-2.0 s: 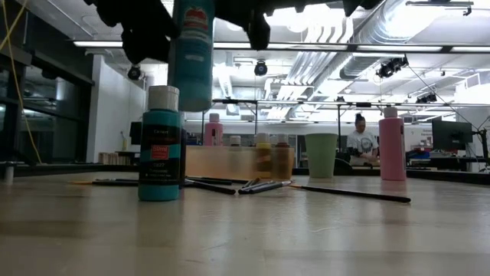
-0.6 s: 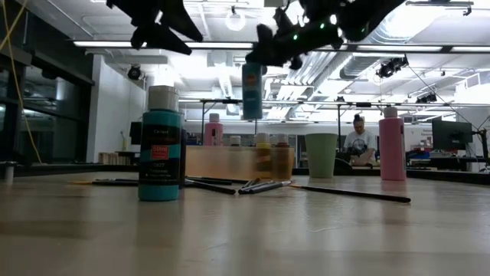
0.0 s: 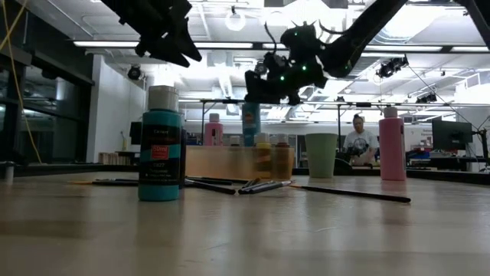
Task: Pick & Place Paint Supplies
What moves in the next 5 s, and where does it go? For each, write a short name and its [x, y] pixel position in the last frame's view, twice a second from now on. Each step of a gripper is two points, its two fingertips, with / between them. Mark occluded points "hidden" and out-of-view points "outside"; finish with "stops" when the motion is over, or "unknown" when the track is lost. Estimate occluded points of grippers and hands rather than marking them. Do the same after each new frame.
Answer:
tall blue paint bottle: [251, 126] [249, 138] [249, 143] [250, 146] [255, 146] stops
robot's left gripper: [190, 65]/[201, 60] [190, 69]/[201, 64] [191, 69]/[201, 64] [191, 69]/[201, 64] [191, 69]/[201, 64] [191, 67]/[201, 61] [178, 57]/[187, 51] [167, 54]/[177, 44] [169, 53]/[178, 41] [172, 49]/[176, 33] [172, 48]/[176, 32]
robot's right gripper: [246, 98]/[251, 99] [244, 109]/[249, 111] [248, 114]/[253, 116] [246, 116]/[250, 118] [248, 119]/[254, 121] [248, 111]/[256, 115] [274, 84]/[280, 89] [323, 36]/[326, 55] [382, 79]/[395, 87] [386, 88]/[406, 91] [381, 107]/[400, 107]

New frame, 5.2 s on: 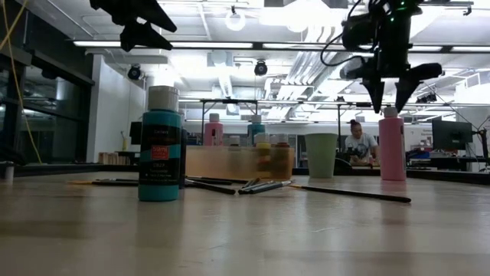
tall pink paint bottle: [392, 144] [392, 144] [390, 144] [390, 144] [386, 141] [365, 108] [320, 66] [269, 44] [237, 66] [240, 72] [245, 81]
robot's left gripper: [172, 48]/[176, 32] [172, 49]/[176, 32] [172, 49]/[176, 32] [172, 49]/[176, 32] [172, 49]/[176, 31] [172, 49]/[176, 31] [172, 49]/[176, 31] [172, 49]/[177, 32] [171, 50]/[177, 31] [194, 42]/[199, 25] [223, 56]/[235, 44]
robot's right gripper: [379, 114]/[398, 114] [386, 116]/[401, 115] [383, 116]/[395, 115] [383, 116]/[393, 116] [382, 115]/[391, 115] [371, 83]/[379, 86] [336, 27]/[342, 33] [283, 10]/[287, 18] [252, 32]/[256, 40] [251, 42]/[254, 48] [255, 45]/[259, 51]

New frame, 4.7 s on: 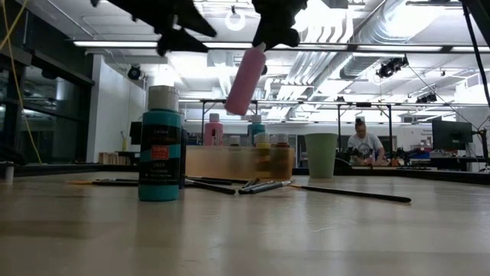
tall pink paint bottle: [247, 79] [244, 83] [238, 82] [230, 85] [216, 91] [207, 107] [206, 131] [205, 143] [204, 143] [203, 143] [218, 161]
robot's left gripper: [210, 50]/[217, 36] [229, 60]/[243, 49] [244, 66]/[259, 57] [244, 71]/[251, 67] [225, 79]/[235, 77] [201, 100]/[213, 99] [205, 124]/[215, 122] [205, 131]/[215, 130] [202, 132]/[219, 131] [206, 111]/[223, 107] [215, 94]/[226, 88]
robot's right gripper: [254, 44]/[257, 50] [252, 47]/[255, 53] [244, 42]/[247, 49] [245, 43]/[248, 50] [264, 46]/[272, 56] [282, 41]/[290, 49] [282, 41]/[290, 49] [284, 42]/[291, 50] [284, 42]/[291, 50] [294, 45]/[301, 54] [316, 34]/[321, 44]

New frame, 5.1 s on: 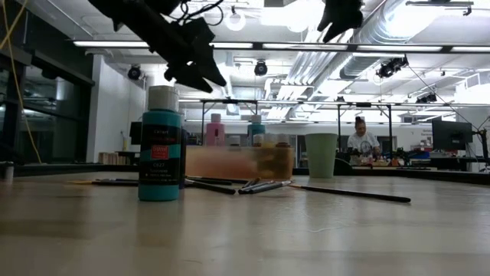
small dark purple paint bottle: [174, 150] [174, 150] [174, 150] [174, 150] [174, 150] [174, 150] [174, 150] [186, 138] [217, 107] [214, 122] [206, 145]
robot's left gripper: [212, 91]/[224, 86] [207, 97]/[220, 92] [196, 95]/[194, 76] [187, 91]/[175, 76] [192, 114]/[178, 105] [184, 123]/[170, 116] [180, 123]/[170, 116] [182, 117]/[176, 113] [221, 77]/[225, 75] [206, 98]/[212, 96] [204, 126]/[211, 126]
robot's right gripper: [318, 32]/[324, 42] [336, 44]/[341, 57] stops

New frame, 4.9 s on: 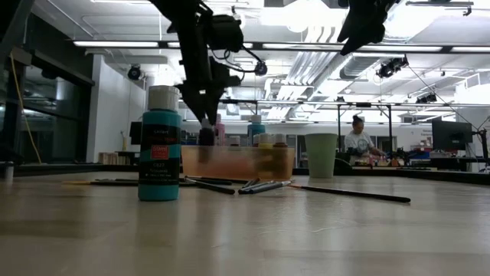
small dark purple paint bottle: [206, 143] [204, 150] [202, 154] stops
robot's left gripper: [204, 123]/[211, 123] [201, 132]/[209, 133] [198, 134]/[208, 134] [198, 124]/[213, 124] [196, 97]/[203, 92] [198, 68]/[197, 58] [166, 90]/[158, 71] [168, 84]/[149, 61] [166, 77]/[146, 53] [167, 94]/[138, 80] [176, 105]/[149, 93]
robot's right gripper: [338, 42]/[341, 55] [338, 42]/[341, 55] [338, 42]/[341, 55] [338, 42]/[342, 55] [344, 46]/[348, 58] [358, 33]/[355, 53] [407, 32]/[396, 58] [402, 37]/[395, 62] [399, 37]/[392, 63] stops

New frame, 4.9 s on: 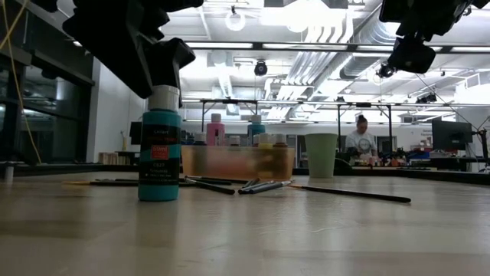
small teal paint bottle: [161, 144] [161, 144] [163, 144] [204, 130] [229, 111] [223, 126] [218, 140] [214, 150] [214, 154] stops
robot's left gripper: [175, 106]/[148, 94] [182, 111]/[158, 101] [175, 112]/[163, 106] [208, 106]/[209, 101] [226, 96]/[232, 93] [222, 116]/[229, 114] [211, 130]/[218, 131] [212, 131]/[219, 131] [211, 132]/[220, 131] [223, 111]/[231, 110] [242, 70]/[248, 65]
robot's right gripper: [397, 36]/[390, 61] [396, 35]/[389, 60] [395, 34]/[388, 60] [395, 34]/[388, 60] [395, 34]/[388, 60] [395, 34]/[388, 60] [395, 34]/[388, 60] [395, 34]/[388, 60] [393, 32]/[384, 57] [373, 31]/[373, 56] [335, 33]/[338, 57]

